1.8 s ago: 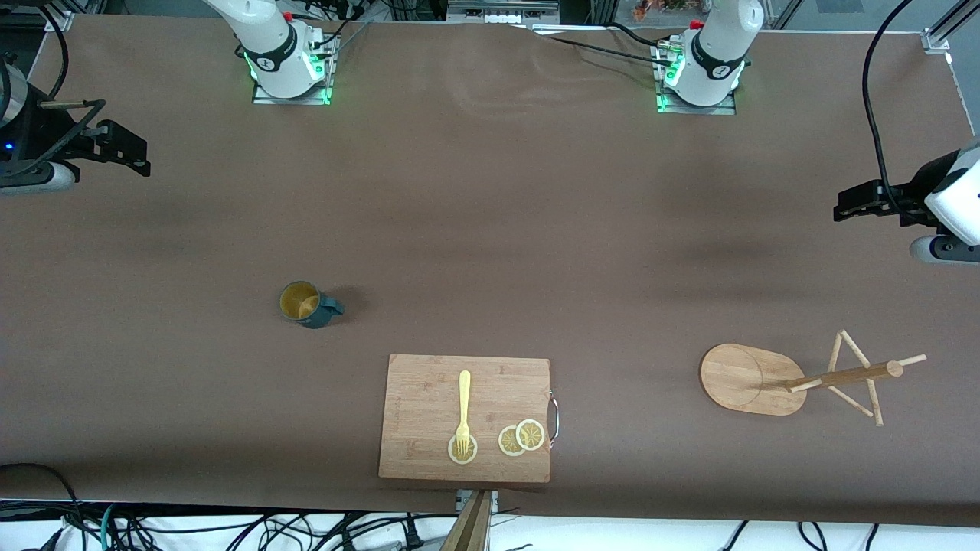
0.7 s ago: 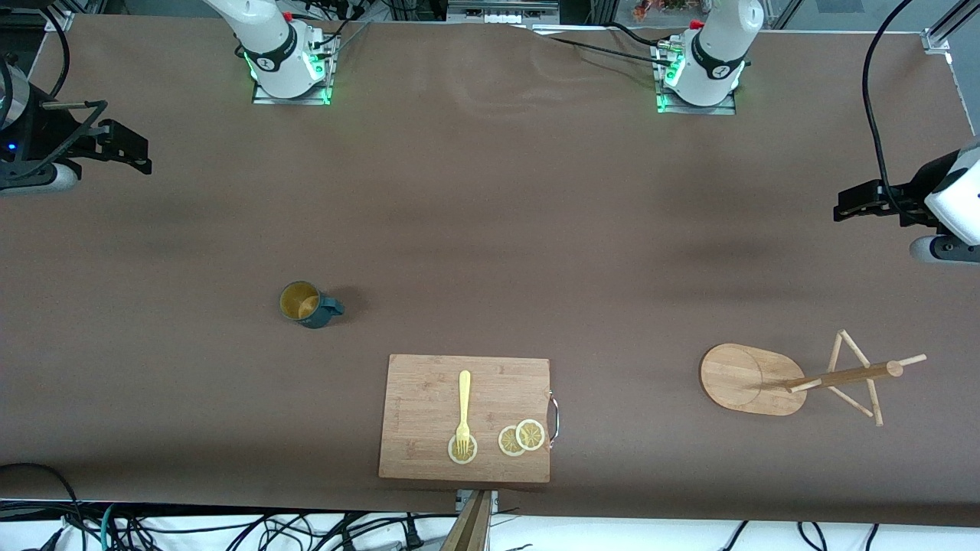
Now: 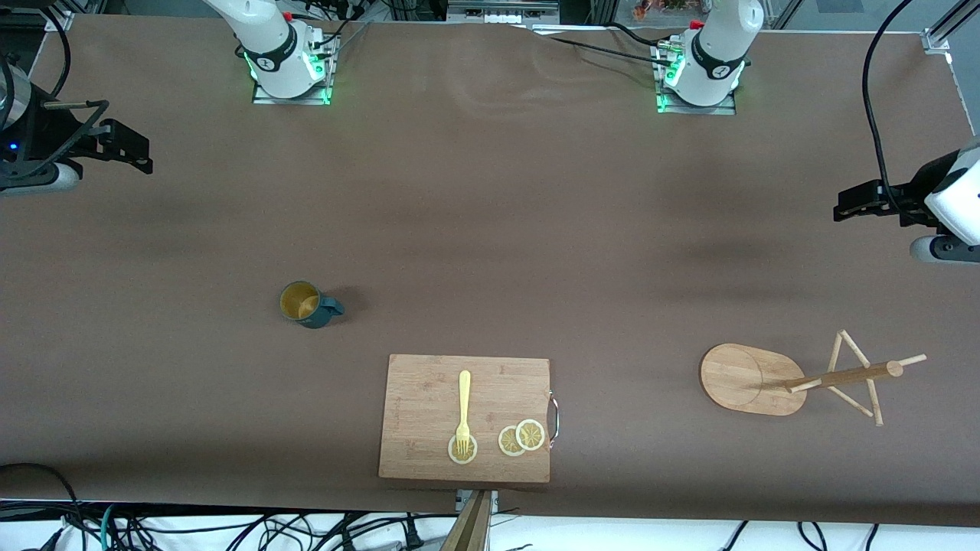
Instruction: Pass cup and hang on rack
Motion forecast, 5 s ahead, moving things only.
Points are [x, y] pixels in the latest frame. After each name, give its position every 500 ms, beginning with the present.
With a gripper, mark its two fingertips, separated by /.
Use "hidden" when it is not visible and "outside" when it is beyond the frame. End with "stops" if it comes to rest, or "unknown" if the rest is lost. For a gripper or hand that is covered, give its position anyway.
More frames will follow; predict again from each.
teal mug with yellow interior: [308, 305] [308, 305] [308, 305] [308, 305] [308, 305] [308, 305] [308, 305] [308, 305] [330, 299] [415, 271] [503, 243]
robot's right gripper: [84, 173]/[148, 168] [86, 173]/[149, 168] [98, 194]/[160, 188] [140, 227]/[195, 220] [194, 263]/[243, 255] [237, 293]/[280, 286] [253, 303]/[289, 297] [278, 301]/[290, 300] [302, 299]/[303, 298] [379, 285]/[381, 285] [489, 244]/[491, 244]

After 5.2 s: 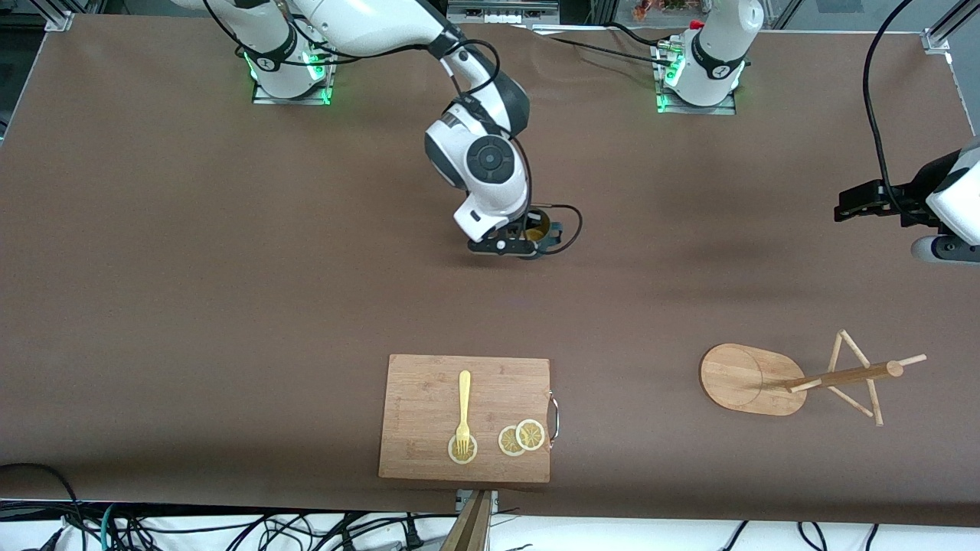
teal mug with yellow interior: [536, 233] [544, 217] stops
robot's left gripper: [838, 214]/[898, 219] [836, 216]/[897, 220] [817, 216]/[877, 223] [793, 213]/[850, 229] [712, 199]/[748, 233] [649, 215]/[666, 260] [627, 225]/[636, 269] [610, 219]/[618, 260] [595, 204]/[602, 243] [576, 202]/[585, 239] [562, 199]/[572, 236]
robot's right gripper: [511, 230]/[513, 230] [520, 215]/[522, 215] [517, 211]/[534, 212] [500, 214]/[544, 218] [350, 236]/[400, 249] [182, 215]/[242, 213] [144, 195]/[204, 192] [137, 175]/[195, 171] [120, 179]/[180, 177] [97, 184]/[159, 184] [109, 198]/[169, 198]

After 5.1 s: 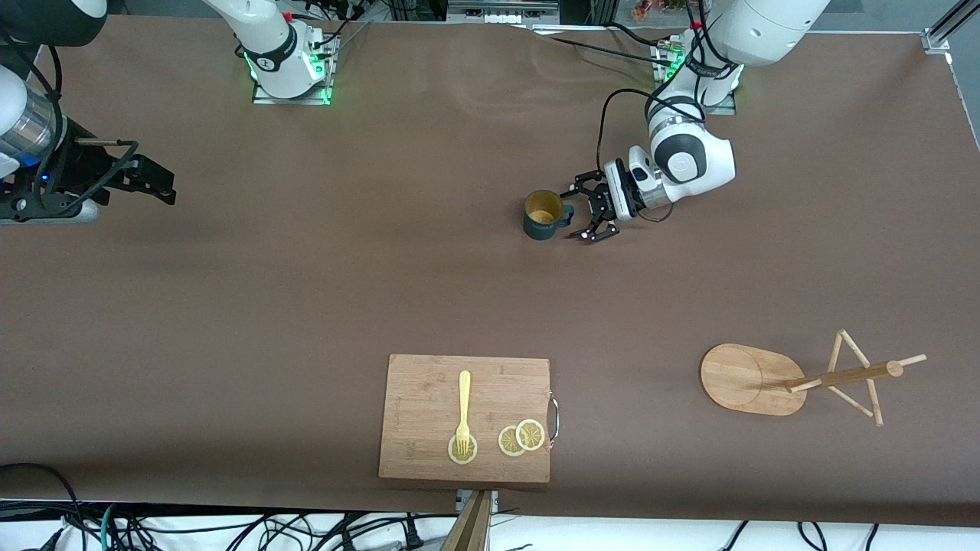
teal mug with yellow interior: [545, 214] [545, 217] [565, 236] [632, 250] [724, 261] [791, 287] [822, 316] [835, 334] stops
robot's left gripper: [561, 200]/[571, 235] [559, 217]/[562, 226] [569, 229]/[573, 237] [644, 234]/[646, 240] [739, 234]/[736, 236] [808, 259]/[800, 259] [829, 288]/[820, 286] [844, 308]/[833, 307] [842, 316]/[831, 314] [849, 314]/[823, 313] [838, 260]/[808, 259]

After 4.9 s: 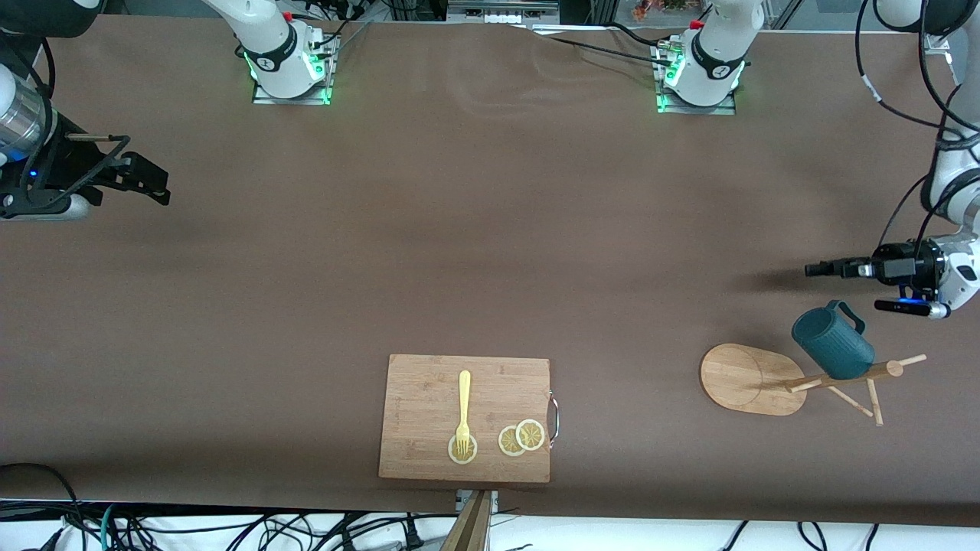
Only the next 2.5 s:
robot's left gripper: [841, 274]/[807, 272] [836, 226]/[825, 228] [796, 231]/[827, 237] [823, 254]/[881, 266] [846, 209]/[908, 212] [837, 202]/[900, 205]

